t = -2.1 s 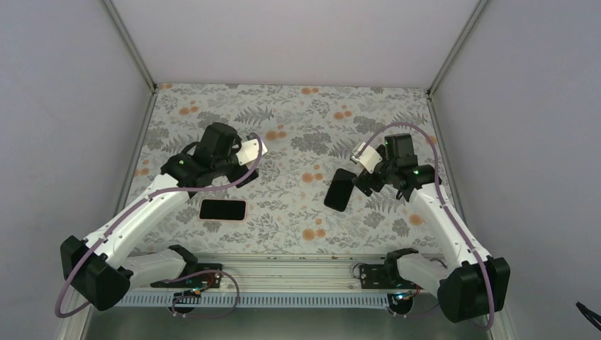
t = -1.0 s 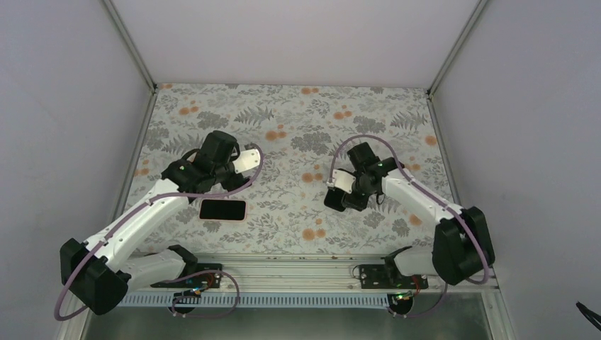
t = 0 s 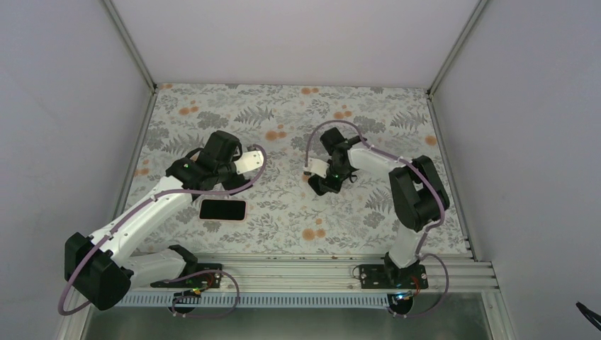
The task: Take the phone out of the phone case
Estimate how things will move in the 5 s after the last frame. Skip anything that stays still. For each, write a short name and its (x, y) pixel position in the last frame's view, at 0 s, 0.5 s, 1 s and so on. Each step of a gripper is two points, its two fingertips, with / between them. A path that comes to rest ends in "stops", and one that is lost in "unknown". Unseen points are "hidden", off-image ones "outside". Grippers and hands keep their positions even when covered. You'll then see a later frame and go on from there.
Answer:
black phone with magenta edge: (328, 180) (328, 180) (328, 180) (328, 180) (326, 179) (323, 172) (317, 161) (309, 152) (302, 152) (297, 151) (293, 150)
black phone case: (328, 180) (328, 180) (328, 180) (328, 180) (326, 179) (323, 172) (317, 161) (309, 152) (302, 152) (297, 151) (293, 150)
robot's left gripper: (236, 149)/(248, 179) (236, 149)/(249, 179) (237, 146)/(250, 174) (231, 147)/(244, 175) (235, 149)/(247, 177) (242, 148)/(255, 175) (279, 147)/(285, 167) (281, 142)/(290, 156) (279, 139)/(290, 150) (284, 144)/(287, 147) (286, 151)/(286, 152)
robot's right gripper: (322, 190)/(322, 189) (333, 201)/(330, 175) (341, 192)/(327, 169) (339, 186)/(324, 165) (338, 182)/(325, 165) (333, 182)/(324, 165) (322, 167)/(319, 146) (311, 162)/(310, 139) (301, 160)/(299, 137) (297, 156)/(296, 133) (300, 149)/(301, 123)

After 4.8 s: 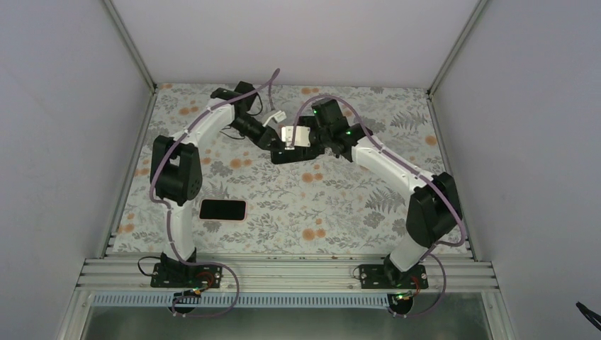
black phone with magenta edge: (296, 152) (288, 146) (284, 153) (286, 152) (285, 152) (285, 151) (285, 151) (287, 154) stops
black phone case: (296, 152) (288, 146) (284, 153) (286, 152) (285, 152) (285, 151) (285, 151) (287, 154) stops
robot's left gripper: (284, 149)/(285, 150) (278, 146)/(279, 148) (272, 151)/(272, 154) (275, 151)/(275, 153) (275, 151)/(275, 153) (274, 150)/(274, 152) (274, 150)/(274, 153) (273, 149)/(274, 152) (279, 158)/(280, 161) (277, 153)/(278, 156) (277, 153)/(278, 156)
robot's right gripper: (296, 148)/(296, 125) (319, 153)/(323, 128) (319, 148)/(324, 130) (315, 142)/(319, 126) (314, 141)/(318, 125) (316, 146)/(320, 131) (314, 145)/(318, 130) (313, 142)/(316, 129) (311, 131)/(316, 119) (319, 150)/(323, 136) (317, 151)/(320, 139)

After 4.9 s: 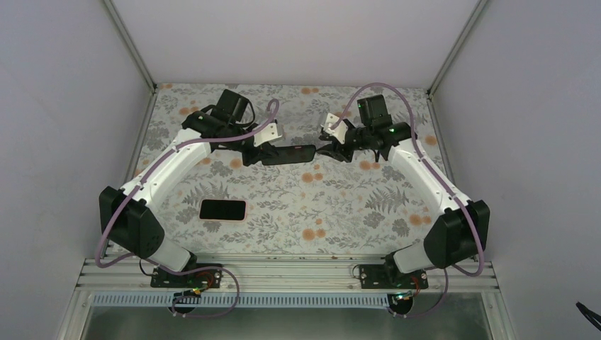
black phone with magenta edge: (288, 155) (287, 153) (289, 155) (289, 155) (288, 155) (285, 155) (282, 155) (281, 160) (280, 168) (279, 167) (276, 162)
black phone case: (288, 155) (287, 153) (289, 155) (289, 155) (288, 155) (285, 155) (282, 155) (281, 159) (280, 167) (279, 167) (276, 162)
robot's left gripper: (277, 153)/(278, 156) (276, 152)/(277, 155) (278, 154)/(278, 157) (277, 153)/(277, 156) (277, 153)/(277, 156) (276, 154)/(276, 157) (274, 156)/(275, 159) (273, 159)/(274, 161) (272, 163)/(272, 166) (268, 165)/(269, 168) (266, 156)/(266, 159)
robot's right gripper: (317, 151)/(320, 139) (316, 147)/(319, 135) (315, 146)/(319, 133) (318, 150)/(322, 137) (316, 149)/(320, 136) (314, 149)/(317, 137) (309, 143)/(312, 133) (305, 150)/(308, 138) (298, 161)/(295, 147) (294, 167)/(291, 154) (289, 160)/(287, 147)

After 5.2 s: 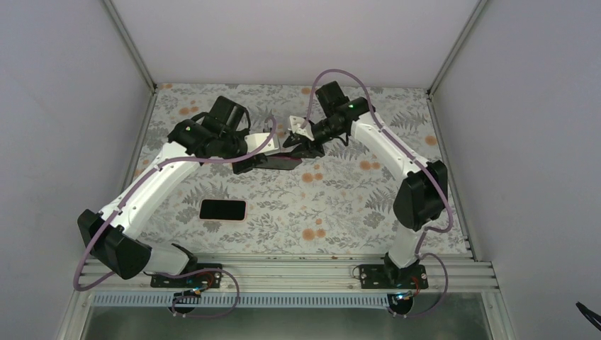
black phone with magenta edge: (275, 161) (275, 161) (273, 175) (285, 132) (294, 35) (300, 39) stops
black phone case: (275, 161) (275, 161) (273, 175) (285, 132) (295, 35) (301, 39) stops
robot's left gripper: (265, 155)/(266, 159) (266, 155)/(267, 158) (265, 104)/(276, 138) (232, 50)/(260, 86) (240, 45)/(273, 71) (262, 46)/(293, 68) (275, 37)/(307, 58) (279, 41)/(309, 63) (280, 44)/(310, 67) (283, 47)/(312, 70) (285, 52)/(314, 75)
robot's right gripper: (286, 160)/(284, 149) (285, 160)/(285, 158) (285, 172)/(285, 170) (296, 136)/(296, 135) (304, 45)/(306, 45) (309, 50)/(310, 49) (311, 48)/(312, 48) (312, 48)/(314, 48) (312, 49)/(314, 49) (313, 50)/(315, 50) (306, 52)/(308, 51)

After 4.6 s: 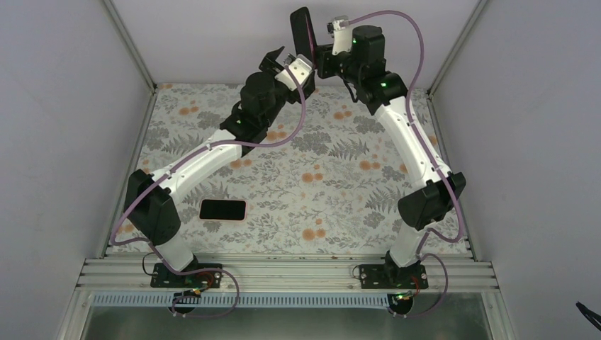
black phone with magenta edge: (304, 39) (301, 40) (297, 42) (295, 40) (296, 37) (299, 38) (302, 40) (290, 51) (265, 70) (242, 102) (234, 122)
black phone case: (305, 39) (302, 40) (298, 42) (296, 40) (297, 37) (301, 38) (304, 40) (320, 44) (342, 54) (345, 104) (352, 130)
robot's left gripper: (284, 49)/(314, 72) (283, 51)/(313, 74) (279, 49)/(310, 71) (272, 44)/(305, 60) (269, 51)/(293, 57) (287, 56)/(297, 59) (295, 58)/(298, 59) (284, 66)/(287, 67) (260, 83)/(262, 84) (229, 116)/(230, 117) (233, 130)/(233, 131)
robot's right gripper: (312, 50)/(314, 50) (306, 52)/(308, 52) (305, 52)/(307, 52) (304, 48)/(306, 47) (301, 52)/(302, 51) (301, 54)/(303, 54) (305, 54)/(306, 54) (328, 57)/(330, 56) (351, 64)/(353, 63) (357, 114)/(358, 114) (359, 135)/(361, 135)

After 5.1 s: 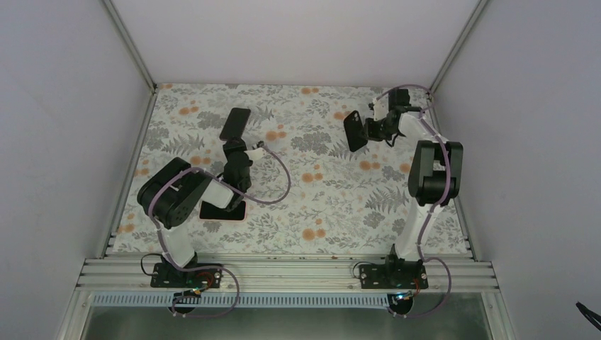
black phone with magenta edge: (235, 124) (239, 140) (245, 148) hidden (250, 149) stops
phone in pale pink case: (223, 209) (223, 209) (223, 209) (223, 209) (223, 209) (223, 209) (223, 209) (222, 210) (223, 212) (226, 205) (234, 176)
robot's left gripper: (234, 133)/(235, 134) (239, 147)/(239, 148) (247, 153)/(247, 163) (272, 152)/(272, 180) (227, 85)/(247, 117) (150, 112)/(180, 125) (147, 130)/(178, 140) (149, 137)/(179, 146) (146, 138)/(177, 149) (162, 145)/(188, 155) (201, 154)/(216, 160)
robot's right gripper: (361, 135)/(363, 135) (369, 136)/(372, 136) (373, 141)/(388, 142) (381, 118)/(409, 115) (329, 124)/(353, 106) (258, 200)/(267, 173) (228, 213)/(234, 188) (231, 224)/(237, 200) (231, 226)/(234, 204) (240, 224)/(243, 202) (247, 185)/(254, 162)

